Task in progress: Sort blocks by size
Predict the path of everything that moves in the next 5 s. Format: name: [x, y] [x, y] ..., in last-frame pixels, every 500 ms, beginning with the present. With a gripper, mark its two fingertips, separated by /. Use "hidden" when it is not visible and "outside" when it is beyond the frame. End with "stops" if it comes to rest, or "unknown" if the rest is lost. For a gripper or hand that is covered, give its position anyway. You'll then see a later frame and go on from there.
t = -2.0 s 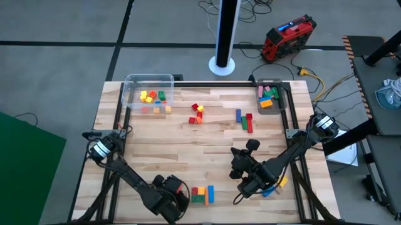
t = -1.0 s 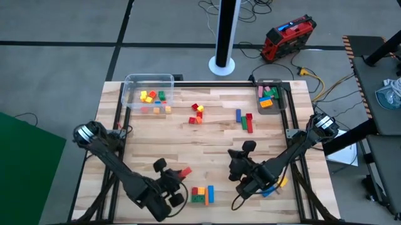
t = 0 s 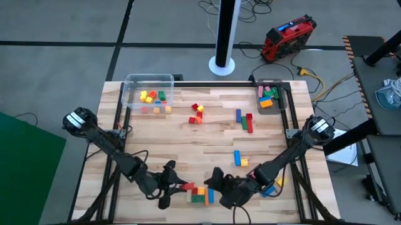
long red block: [187, 186] [192, 190] [195, 186] [196, 186] [197, 183] [208, 138] hidden hidden hidden hidden hidden
left gripper: [187, 182]/[187, 191] [193, 186]/[192, 194] [197, 182]/[195, 190] [198, 182]/[196, 190] [196, 179]/[195, 189] [182, 158]/[184, 171] [174, 142]/[178, 155] [167, 130]/[174, 142] [168, 129]/[176, 141] [172, 129]/[179, 140] [171, 130]/[175, 141]
right gripper: [204, 183]/[207, 180] [197, 187]/[200, 184] [197, 189]/[200, 184] [198, 188]/[200, 184] [198, 184]/[200, 180] [214, 137]/[216, 133] [241, 118]/[244, 113] [258, 105]/[261, 99] [229, 127]/[230, 117] [206, 133]/[206, 123] [198, 127]/[199, 116]

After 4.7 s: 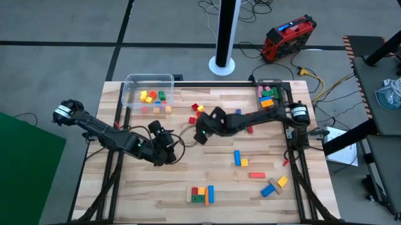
small orange block: hidden hidden hidden hidden hidden [179, 100] [168, 88] [168, 93] stops
left gripper: [174, 131]/[180, 141] [169, 130]/[172, 141] [167, 128]/[170, 139] [166, 127]/[169, 138] [162, 122]/[167, 133] [157, 114]/[162, 125] [154, 112]/[160, 123] [155, 112]/[160, 123] [155, 114]/[160, 125] stops
right gripper: [199, 129]/[199, 119] [197, 125]/[198, 115] [197, 124]/[198, 115] [197, 123]/[199, 116] [193, 119]/[195, 113] [179, 103]/[182, 98] [167, 92]/[171, 86] [166, 96]/[170, 90] [187, 116]/[188, 106] [207, 146]/[207, 136] [228, 155]/[234, 149]

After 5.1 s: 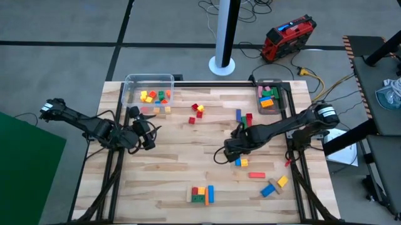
long blue block: [237, 157] [237, 157] [235, 154] [232, 151] hidden hidden hidden hidden [263, 89] stops
left gripper: [156, 116]/[162, 126] [156, 116]/[162, 126] [156, 116]/[162, 126] [156, 116]/[162, 126] [156, 116]/[162, 126] [157, 116]/[163, 126] [158, 116]/[164, 127] [167, 122]/[173, 133] [182, 131]/[188, 141] [189, 122]/[194, 132] [193, 116]/[197, 126]
right gripper: [232, 156]/[239, 151] [233, 157]/[241, 156] [231, 154]/[238, 153] [229, 151]/[235, 149] [234, 125]/[240, 123] [246, 103]/[252, 99] [259, 92]/[264, 87] [247, 104]/[253, 95] [232, 142]/[236, 131] [234, 152]/[234, 137] [236, 158]/[233, 141]

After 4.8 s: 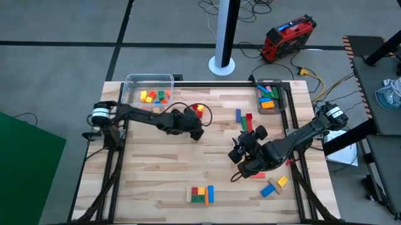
left gripper: [193, 116]/[197, 126] [192, 116]/[196, 126] [191, 116]/[195, 125] [190, 117]/[194, 125] [190, 118]/[194, 124] [175, 113]/[178, 118] [155, 106]/[159, 111] [140, 101]/[145, 106] [145, 103]/[150, 111] [150, 106]/[156, 116] [166, 121]/[172, 130]
right gripper: [236, 158]/[233, 141] [236, 158]/[233, 141] [236, 158]/[233, 141] [236, 158]/[233, 141] [236, 158]/[233, 141] [236, 158]/[233, 141] [236, 158]/[233, 141] [236, 158]/[233, 141] [236, 158]/[233, 141] [236, 158]/[233, 141] [238, 162]/[241, 150]

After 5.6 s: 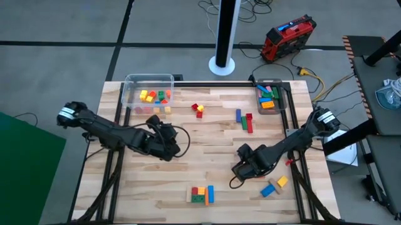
left gripper: [172, 128]/[177, 137] [172, 127]/[177, 137] [172, 127]/[177, 137] [181, 142]/[182, 152] [189, 156]/[188, 168] [198, 166]/[195, 177] [206, 169]/[202, 178] stops
right gripper: [240, 166]/[247, 157] [241, 165]/[249, 159] [241, 164]/[248, 161] [228, 169]/[232, 163] [214, 174]/[216, 165] [206, 177]/[206, 167] stops

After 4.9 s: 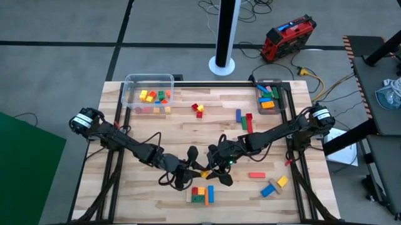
small yellow block: [205, 173] [204, 172] [189, 143] hidden hidden hidden [157, 99] stops
left gripper: [206, 170]/[203, 176] [206, 169]/[202, 174] [189, 139]/[187, 146] [165, 112]/[166, 118] [150, 96]/[156, 104] [154, 104]/[161, 112] [165, 116]/[171, 125] [170, 121]/[177, 129] [169, 117]/[175, 124] stops
right gripper: [206, 178]/[206, 168] [206, 176]/[204, 166] [208, 167]/[207, 156] [207, 166]/[207, 154] [207, 163]/[207, 151] [210, 153]/[212, 142] [216, 147]/[217, 136] [225, 132]/[227, 121] [232, 121]/[238, 113] [234, 118]/[242, 114] [234, 117]/[242, 114]

